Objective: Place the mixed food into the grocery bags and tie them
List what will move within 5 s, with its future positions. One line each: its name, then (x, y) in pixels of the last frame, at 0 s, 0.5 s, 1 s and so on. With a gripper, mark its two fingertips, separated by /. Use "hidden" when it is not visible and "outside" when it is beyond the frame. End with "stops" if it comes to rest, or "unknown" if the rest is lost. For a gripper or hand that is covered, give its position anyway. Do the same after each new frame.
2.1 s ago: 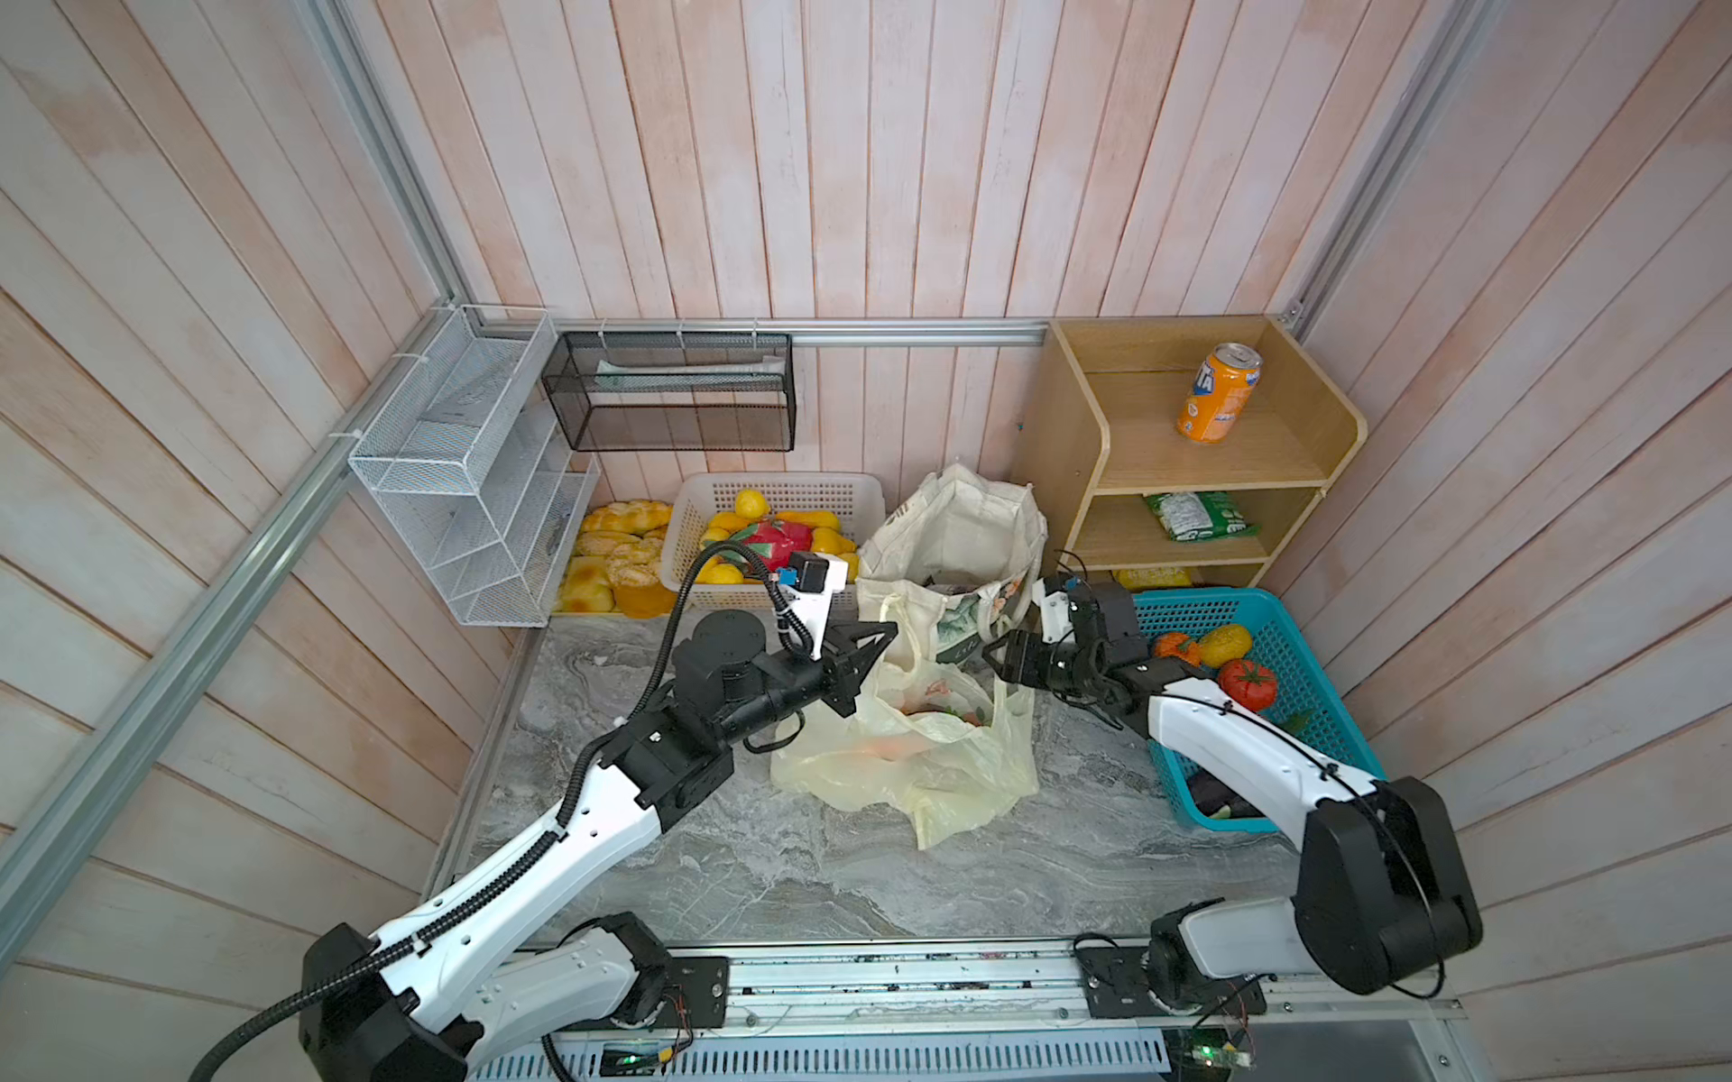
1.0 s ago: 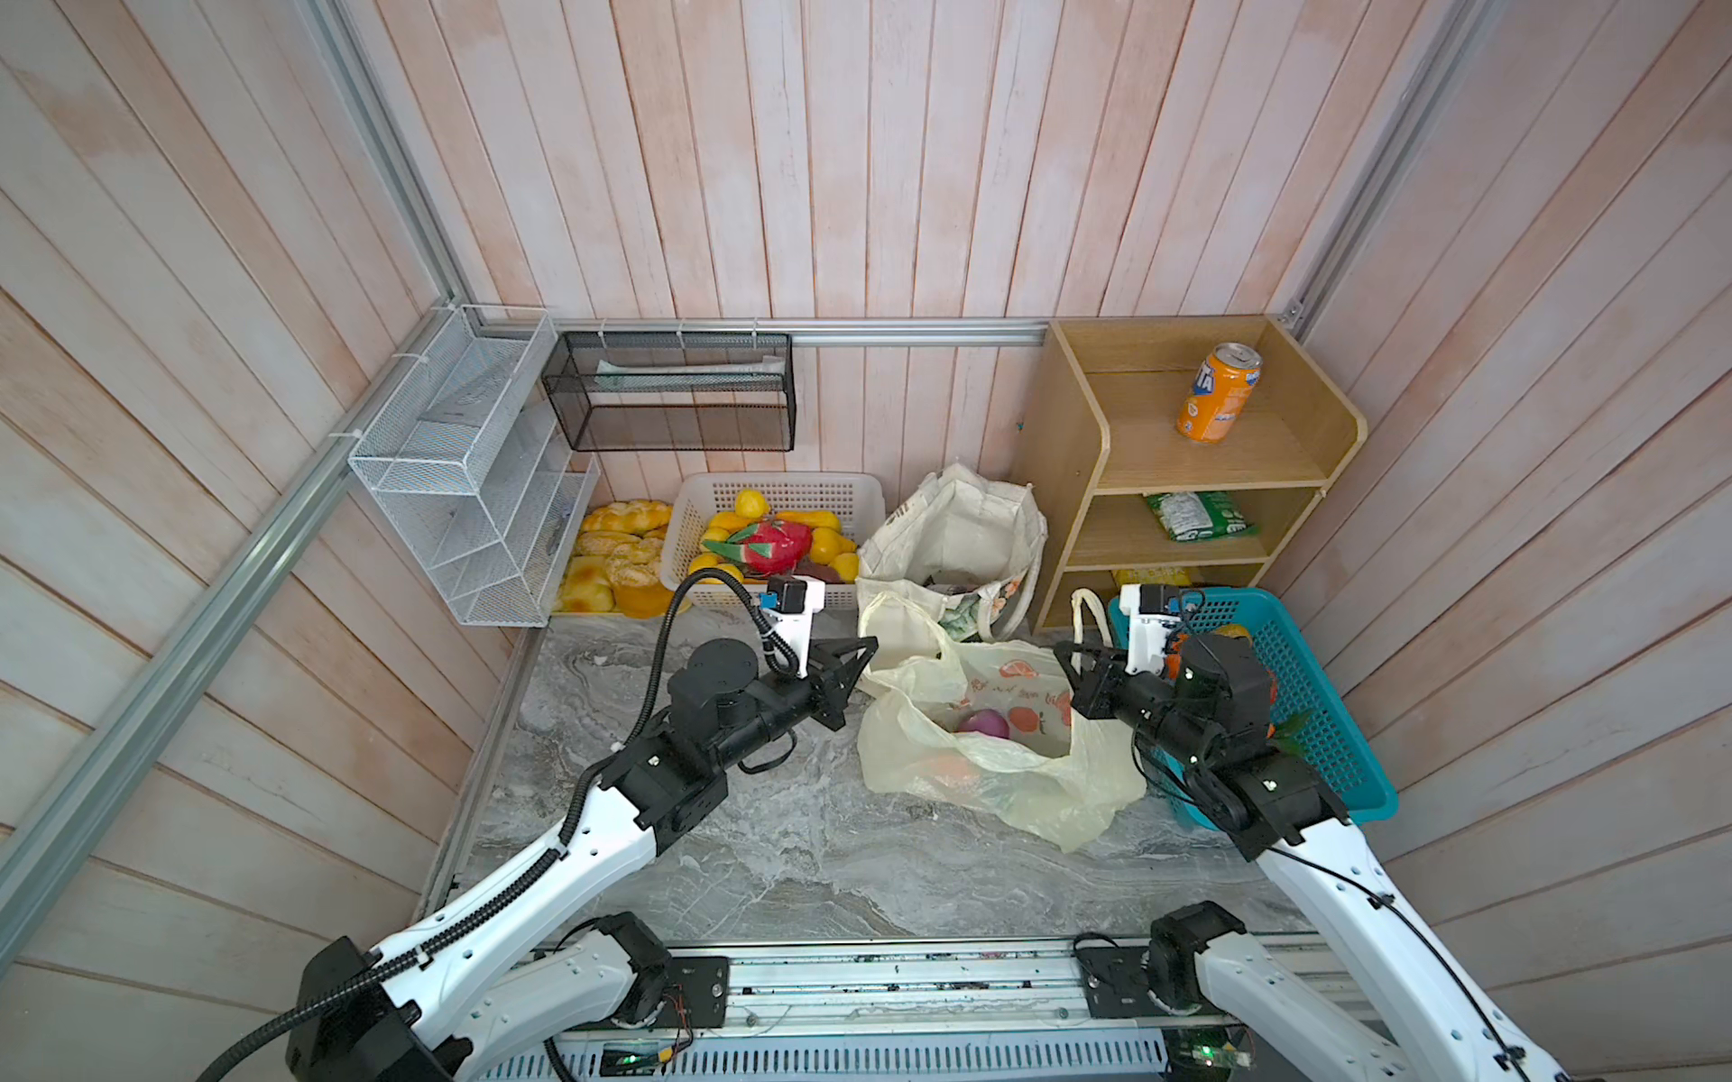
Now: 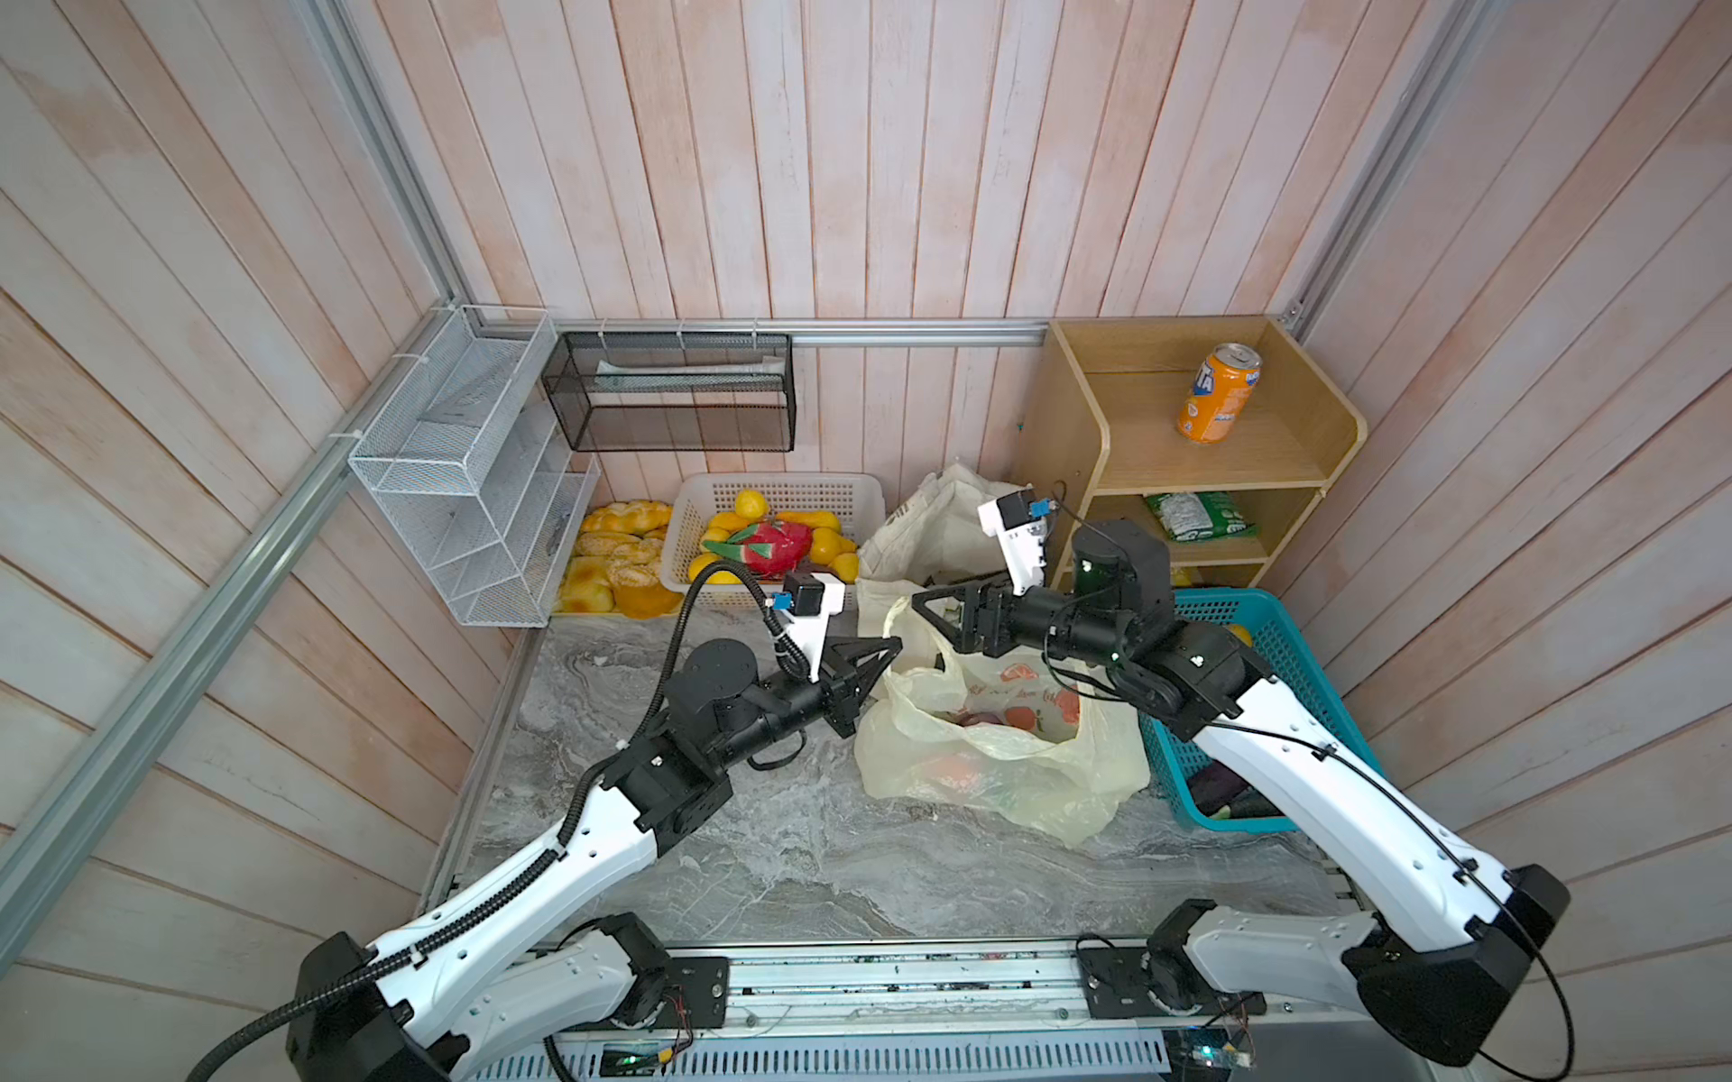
left gripper: (901, 638)/(901, 646) (904, 641)/(904, 649) (910, 643)/(910, 651) (915, 644)/(915, 652) (876, 649)/(902, 671) (855, 652)/(900, 683) (878, 656)/(911, 679) (911, 662)/(924, 676) (932, 667)/(932, 675) stops
right gripper: (909, 595)/(912, 603) (877, 601)/(877, 611) (875, 604)/(875, 615) (880, 601)/(880, 612) (899, 587)/(899, 596) (895, 588)/(895, 598) (893, 595)/(893, 605) (901, 598)/(901, 609) (911, 601)/(904, 623) (904, 607)/(895, 632) (894, 612)/(892, 627)

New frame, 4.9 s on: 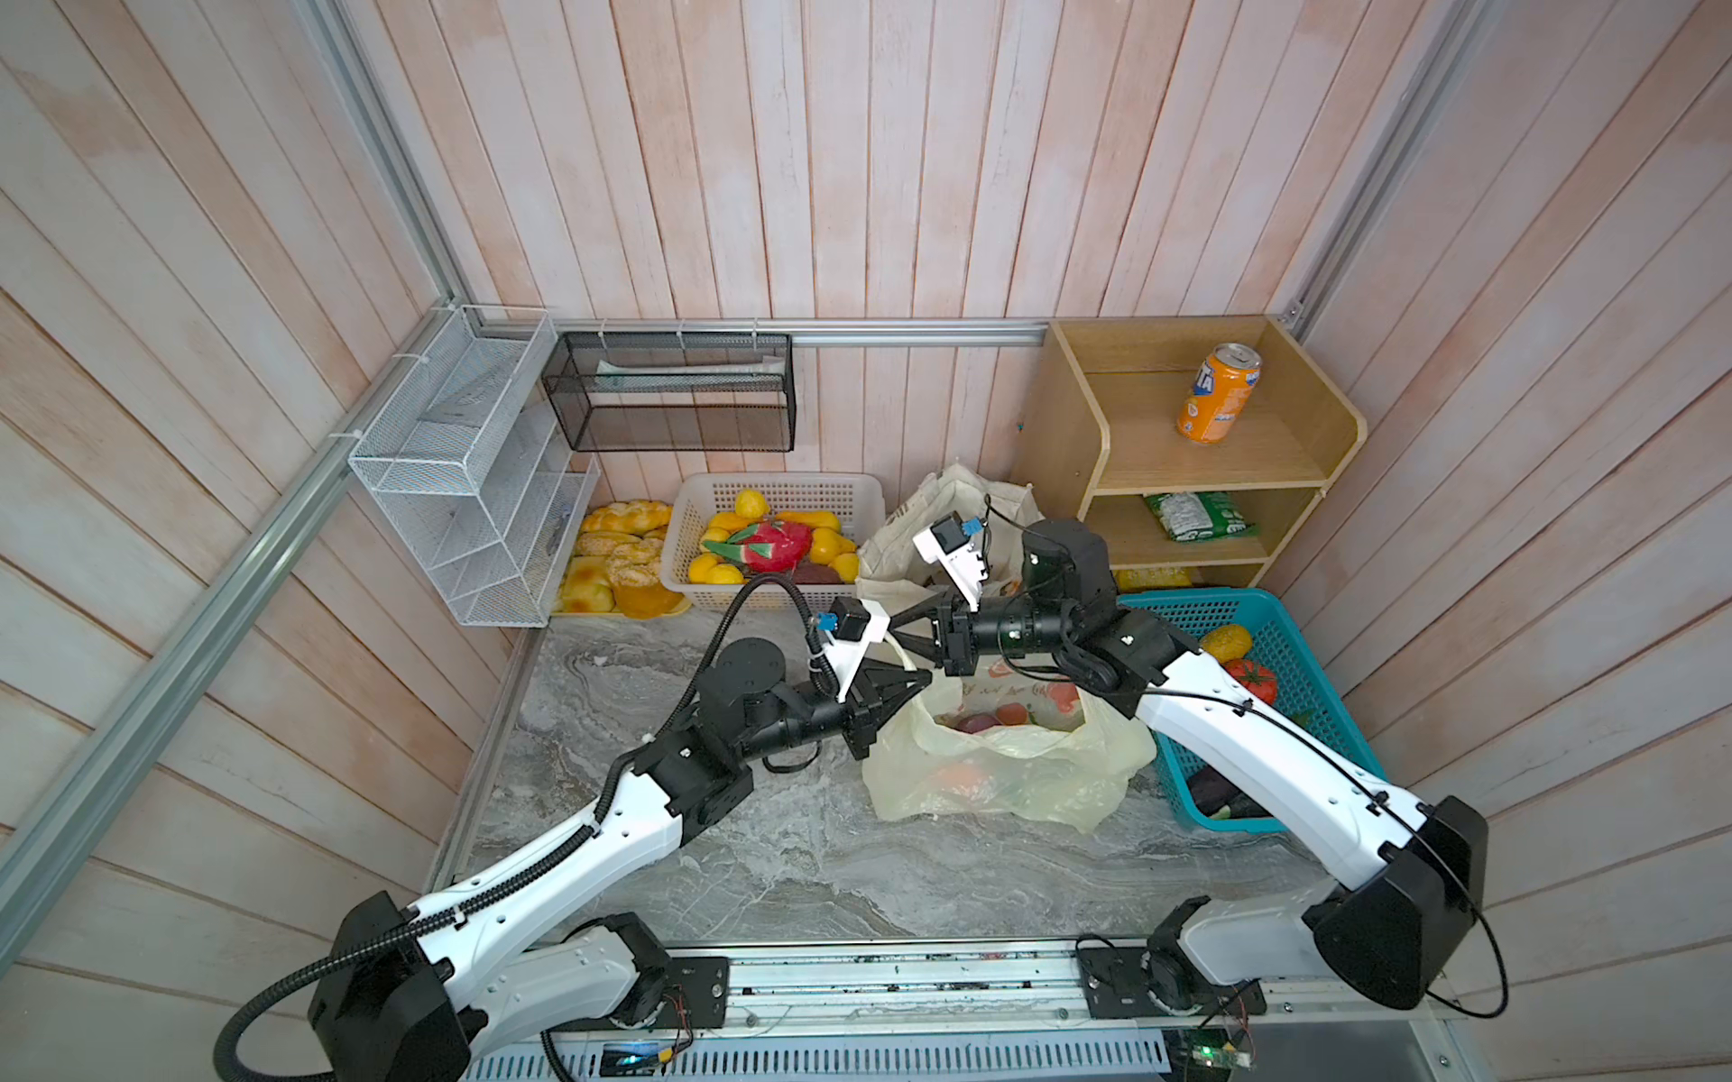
left gripper: (931, 671)/(931, 679) (907, 676)/(907, 684) (918, 669)/(918, 678) (913, 665)/(927, 682) (861, 658)/(907, 706) (896, 633)/(943, 698) (924, 630)/(973, 689) (948, 642)/(981, 669) (978, 640)/(980, 649) (979, 643)/(980, 654) (960, 643)/(970, 667)
right gripper: (890, 614)/(888, 630) (909, 603)/(909, 614) (894, 619)/(884, 637) (885, 628)/(880, 643) (897, 621)/(897, 632) (921, 628)/(921, 639) (934, 628)/(934, 639) (951, 615)/(952, 624) (966, 605)/(968, 614) (940, 611)/(940, 621) (945, 592)/(945, 601)

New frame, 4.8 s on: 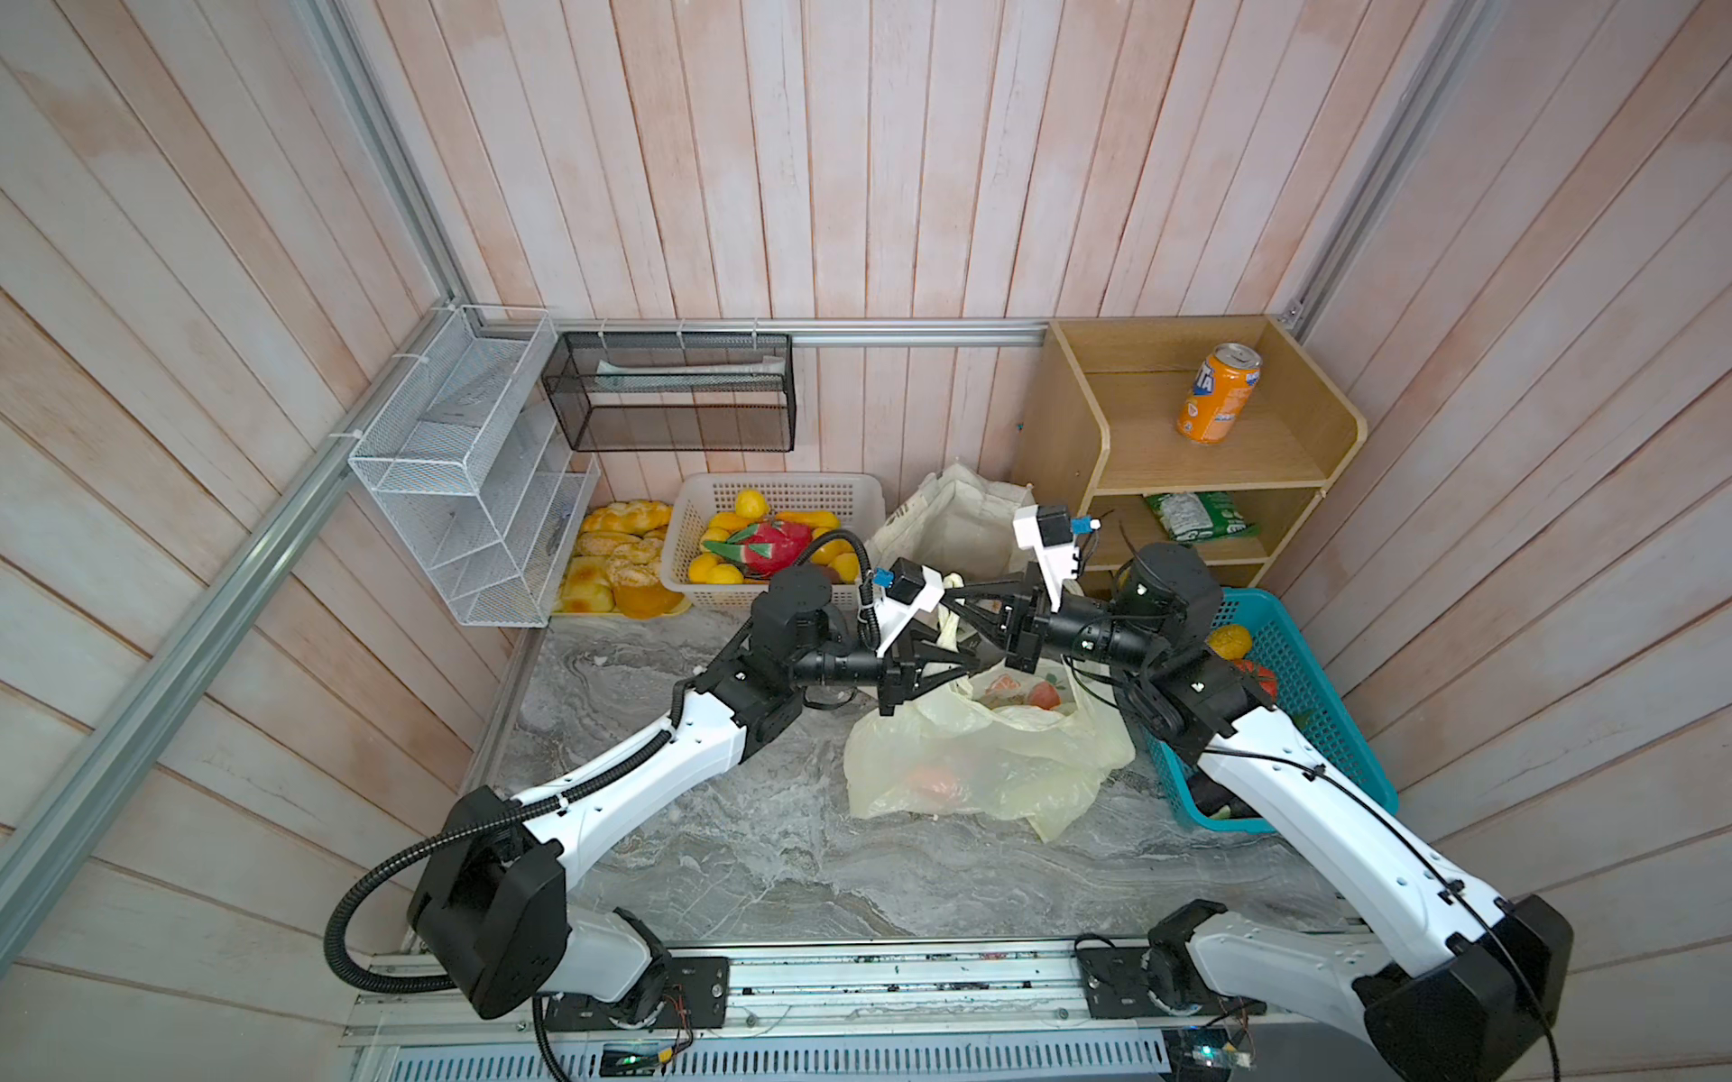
left gripper: (966, 652)/(971, 668) (950, 630)/(969, 665) (964, 638)/(977, 657) (973, 654)/(975, 662) (969, 662)/(972, 670) (966, 665)/(969, 674) (935, 647)/(936, 655) (923, 617)/(924, 625) (908, 633)/(909, 641) (899, 653)/(899, 661) (900, 655)/(900, 663)
right gripper: (942, 592)/(942, 601) (950, 592)/(950, 601) (946, 595)/(946, 603) (1014, 593)/(1016, 603) (1043, 595)/(1045, 605) (1012, 601)/(1015, 609) (1035, 577)/(1038, 585) (1029, 575)/(1031, 583) (1000, 615)/(997, 626) (1014, 661)/(1012, 671) (1032, 668)/(1032, 678)

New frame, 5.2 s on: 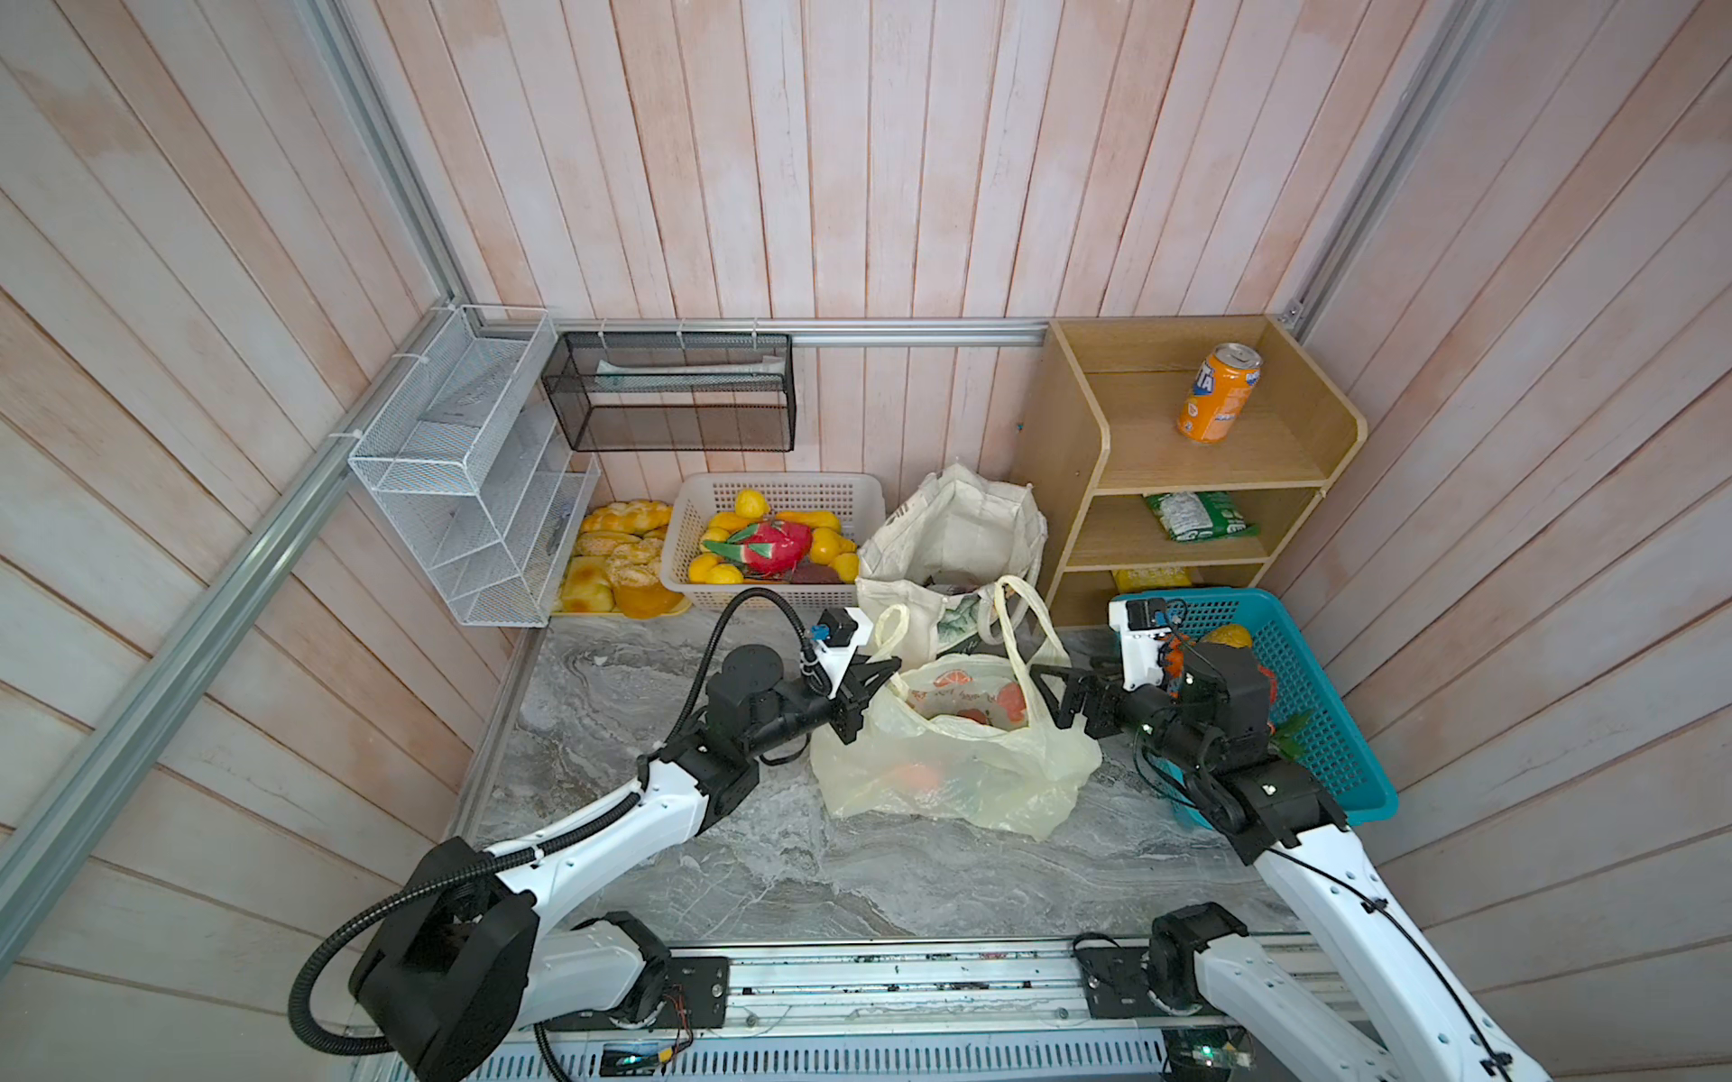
pale yellow plastic bag: (958, 736) (955, 736) (953, 736) (953, 736) (949, 735) (943, 733) (933, 733) stops
right gripper: (1031, 663)/(1031, 674) (1018, 668)/(1018, 676) (1002, 670)/(1002, 678) (1007, 663)/(1007, 671) (998, 665)/(998, 674) (969, 679)/(969, 687) (943, 679)/(943, 687) (933, 672)/(933, 680) (928, 676)/(928, 684) (926, 675)/(926, 683) (942, 627)/(942, 638)

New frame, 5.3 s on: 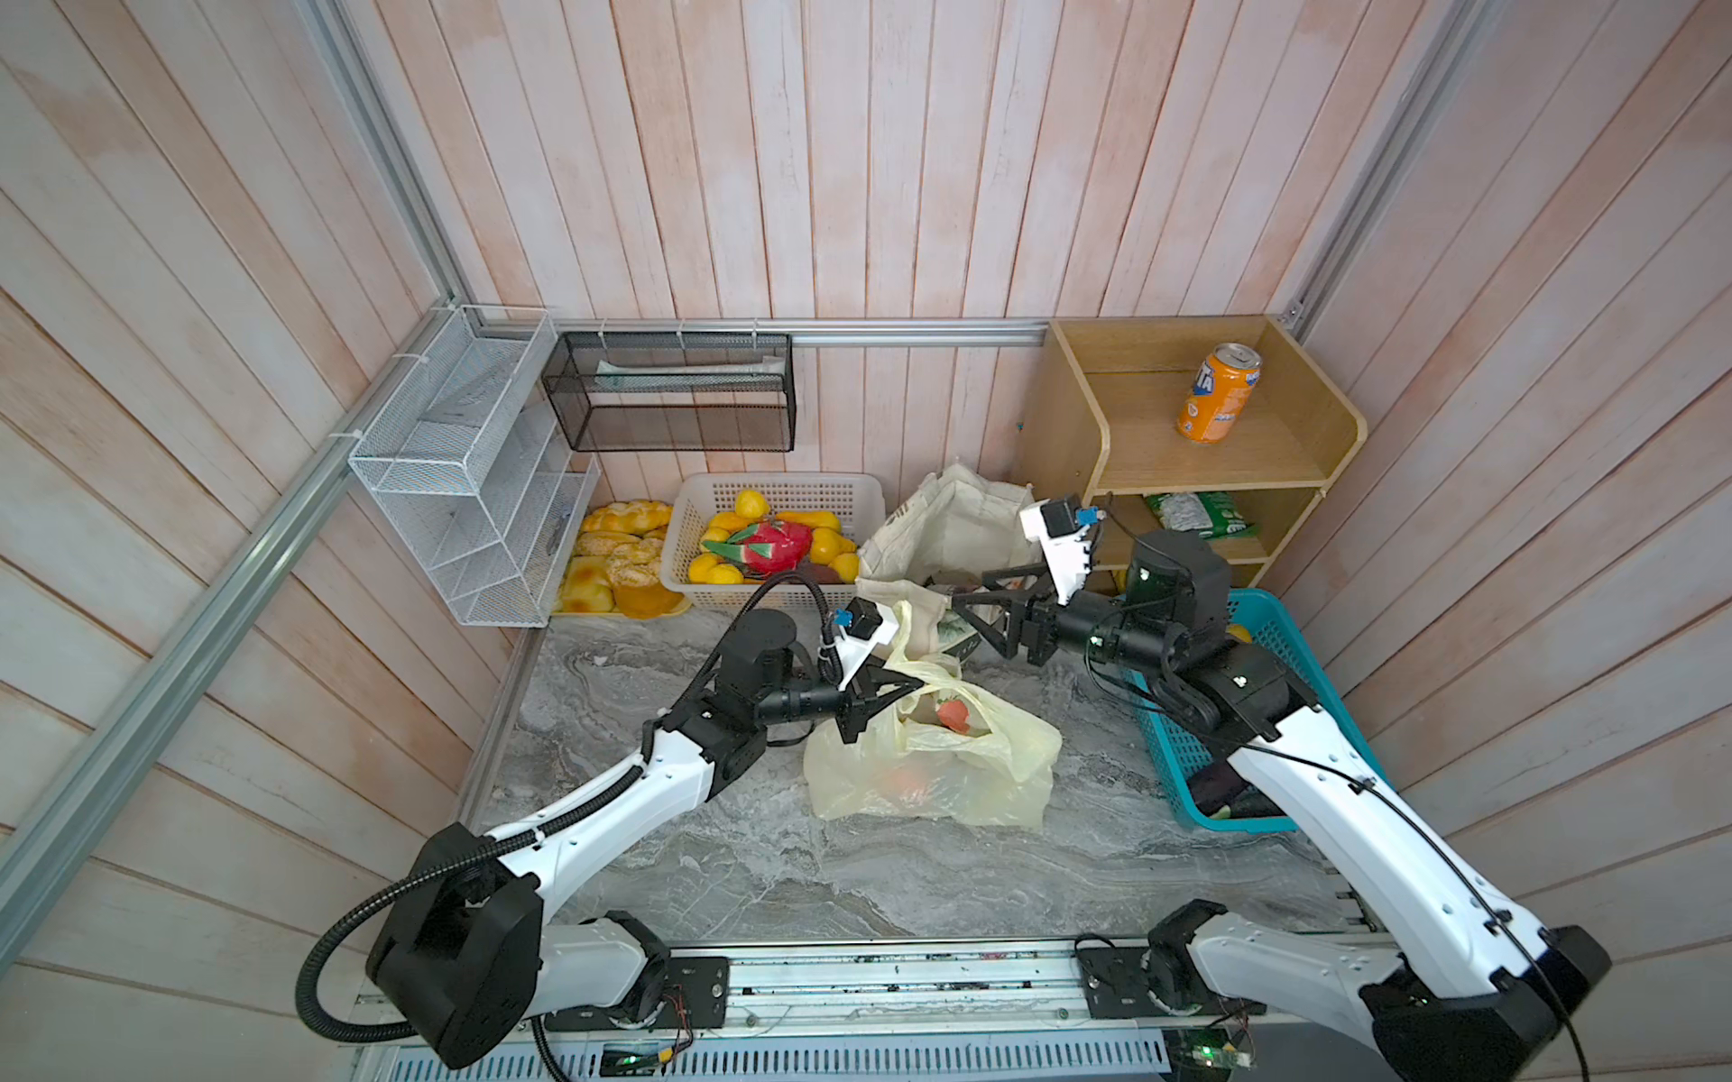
left gripper: (923, 679)/(923, 687) (920, 679)/(920, 687) (920, 679)/(920, 687) (921, 676)/(921, 684) (920, 671)/(920, 679) (917, 674)/(917, 682) (910, 681)/(910, 692) (904, 687)/(907, 706) (907, 700)/(914, 717) (915, 714)/(921, 728) (925, 724)/(928, 734)
right gripper: (953, 592)/(953, 606) (907, 595)/(907, 606) (885, 595)/(885, 606) (907, 599)/(907, 610) (943, 627)/(943, 637) (952, 676)/(952, 684) (938, 696)/(938, 704) stops

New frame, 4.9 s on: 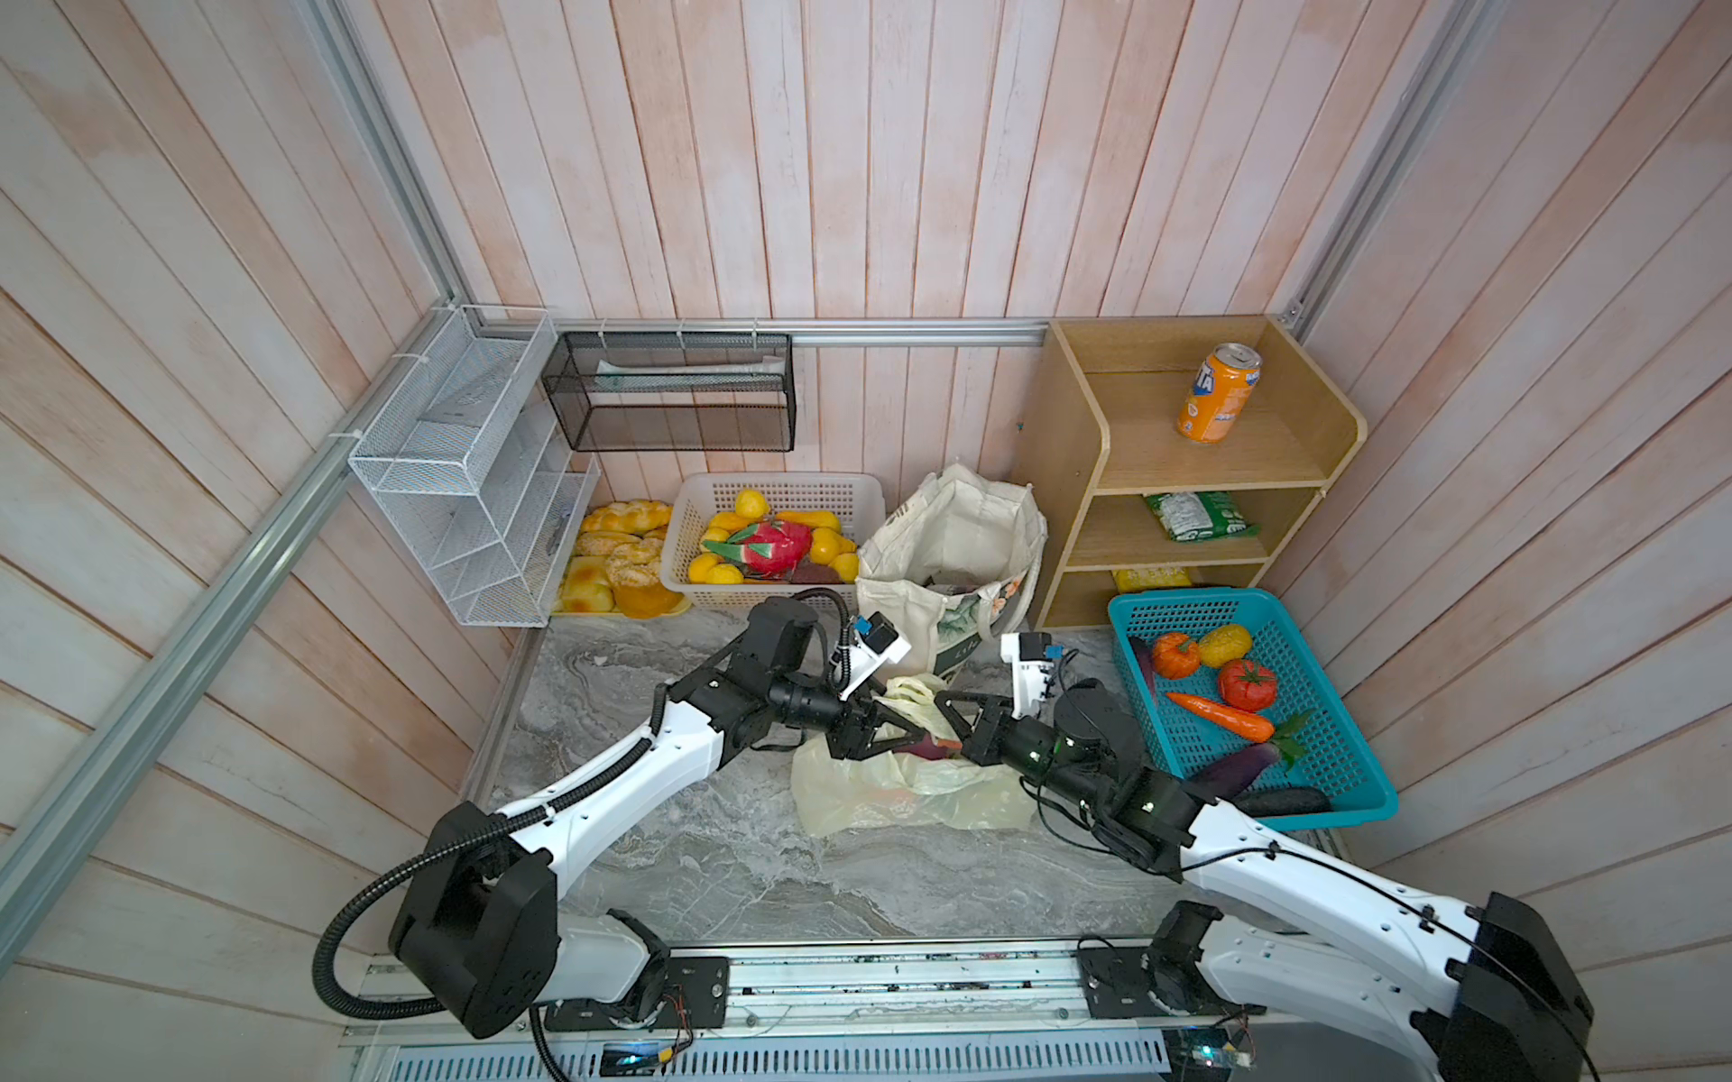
left gripper: (923, 725)/(926, 736) (934, 720)/(936, 728) (939, 711)/(939, 720) (934, 703)/(934, 711) (923, 698)/(923, 706) (915, 700)/(915, 708) (918, 707)/(920, 717) (931, 706)/(931, 714) (929, 692)/(929, 701) stops
right gripper: (934, 692)/(934, 701) (934, 687)/(934, 695) (944, 674)/(944, 682) (953, 679)/(953, 687) (953, 711)/(953, 720) (932, 719)/(932, 728) (934, 728)/(934, 738) (938, 725)/(936, 736) (949, 711)/(946, 722) (950, 695)/(949, 706) (935, 685)/(933, 698)

